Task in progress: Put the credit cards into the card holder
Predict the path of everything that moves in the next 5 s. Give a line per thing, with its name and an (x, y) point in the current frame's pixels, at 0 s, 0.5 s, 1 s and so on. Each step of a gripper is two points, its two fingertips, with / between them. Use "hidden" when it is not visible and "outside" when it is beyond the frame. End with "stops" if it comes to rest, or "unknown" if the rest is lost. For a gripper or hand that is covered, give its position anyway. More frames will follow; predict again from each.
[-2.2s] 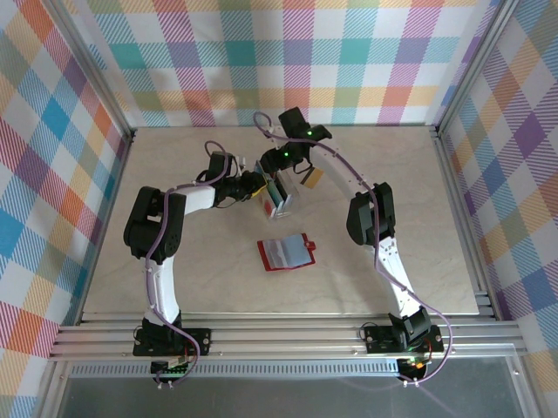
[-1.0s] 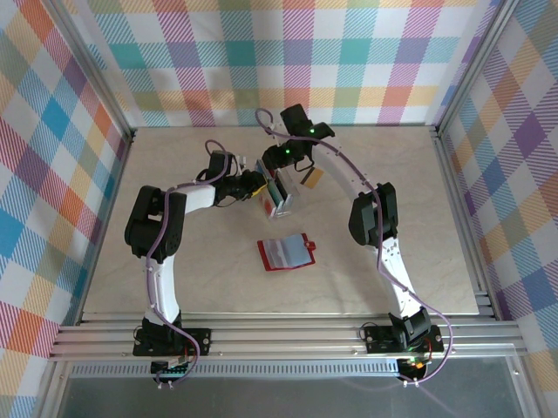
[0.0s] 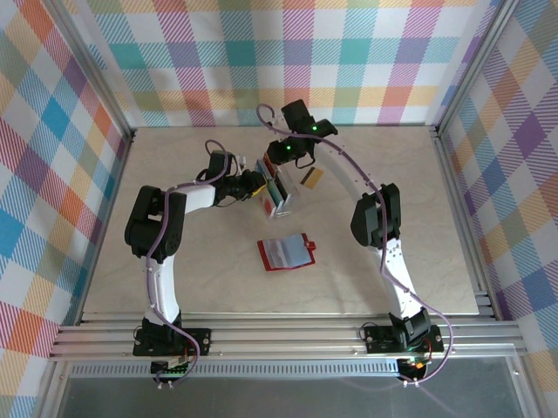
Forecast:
robot's right gripper: (271, 157)/(274, 156) (268, 156)/(277, 153) (267, 164)/(276, 161) (267, 164)/(275, 162) (268, 164)/(274, 161) (268, 164)/(274, 161) (267, 162)/(273, 160) (268, 161)/(272, 160) (271, 160)/(273, 159) (276, 156)/(276, 156) (277, 146)/(277, 146)

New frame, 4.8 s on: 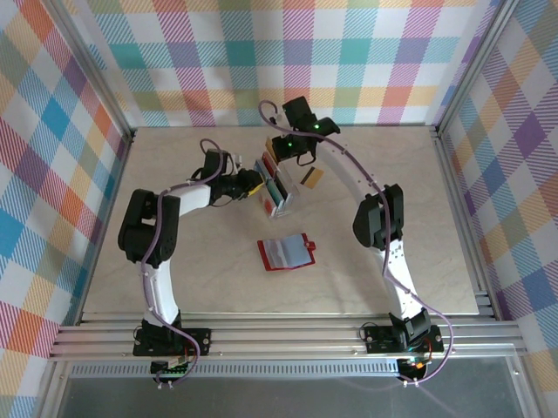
gold credit card: (271, 150) (281, 143) (297, 200) (297, 241) (289, 253) (288, 257) (287, 260) (283, 261) (279, 262) (277, 257) (276, 253)
robot's left gripper: (258, 186)/(262, 182) (252, 185)/(258, 180) (274, 230)/(283, 230) (257, 253)/(265, 254) (256, 251)/(263, 252) (255, 251)/(263, 252) (254, 251)/(262, 252) stops
robot's right gripper: (276, 151)/(276, 151) (285, 145)/(285, 145) (304, 202)/(304, 202) (304, 244)/(304, 244) (296, 255)/(296, 255) (295, 259)/(295, 259) (294, 261)/(294, 261) (292, 268)/(292, 268) (289, 266)/(289, 266) (287, 258)/(287, 258) (287, 254)/(287, 254)

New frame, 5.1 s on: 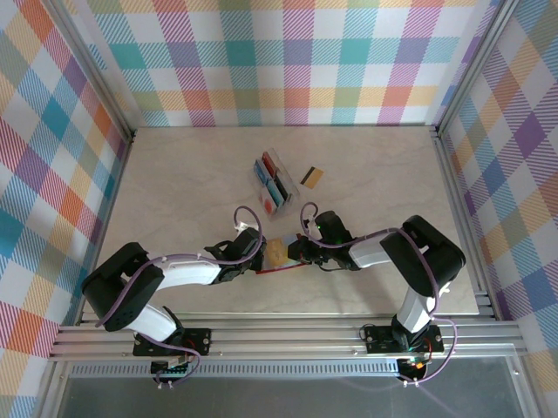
robot's right gripper: (286, 254)/(286, 254) (279, 257)/(279, 257) (273, 257)/(273, 257) (273, 257)/(273, 257) (272, 258)/(272, 258) (264, 260)/(271, 260) (274, 261)/(287, 260) (283, 243)/(294, 241) (285, 244)/(295, 241) (291, 241)/(291, 241) (278, 250)/(278, 250)

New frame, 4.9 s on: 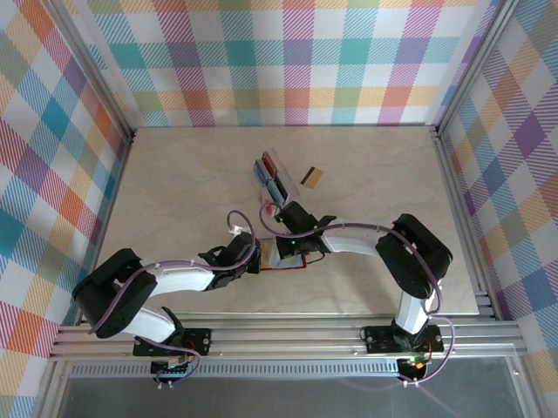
robot's left gripper: (253, 255)/(253, 255) (253, 255)/(253, 255) (254, 255)/(254, 255) (250, 250)/(251, 250) (246, 239)/(249, 238) (251, 203)/(255, 201) (256, 196)/(259, 194) stops
robot's right gripper: (281, 248)/(281, 248) (265, 261)/(274, 258) (264, 266)/(277, 261) (258, 258)/(272, 254) (269, 195)/(289, 192) (256, 165)/(273, 160) (260, 163)/(276, 157) (259, 167)/(274, 161) (263, 164)/(273, 160) (268, 162)/(273, 160) (273, 158)/(273, 158)

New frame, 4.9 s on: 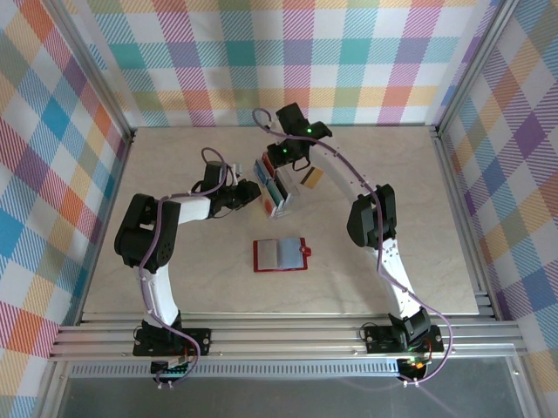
gold credit card: hidden (272, 158) (273, 157) (277, 158) (285, 159) (298, 191) (292, 229) (286, 250) (285, 251) (284, 252) (279, 253)
robot's left gripper: (257, 194)/(260, 192) (255, 192)/(259, 190) (254, 194)/(258, 191) (253, 194)/(258, 190) (253, 205)/(260, 201) (252, 231)/(263, 230) (253, 243)/(261, 243) (255, 247)/(261, 248) stops
robot's right gripper: (272, 159)/(273, 159) (276, 157)/(276, 157) (279, 155)/(279, 155) (278, 147)/(278, 147) (284, 143)/(284, 143) (304, 192)/(304, 192) (298, 244)/(298, 244) (292, 249)/(292, 249) (292, 250)/(292, 250) (293, 251)/(293, 251) (287, 253)/(287, 253)

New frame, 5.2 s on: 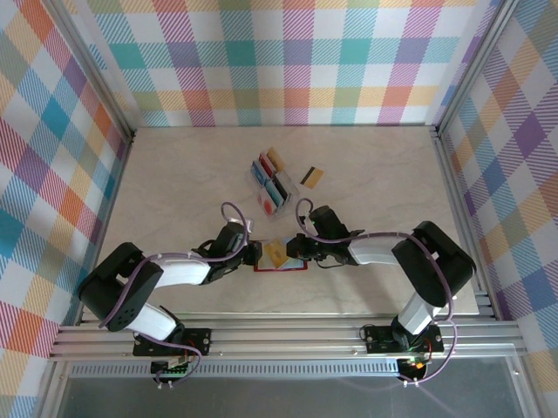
robot's right gripper: (285, 252)/(285, 252) (283, 250)/(283, 250) (276, 255)/(276, 255) (268, 257)/(276, 257) (278, 253)/(291, 251) (283, 239)/(293, 237) (287, 242)/(296, 240) (293, 242)/(293, 242) (290, 241)/(297, 240) (289, 242)/(298, 239) (290, 240)/(290, 240)

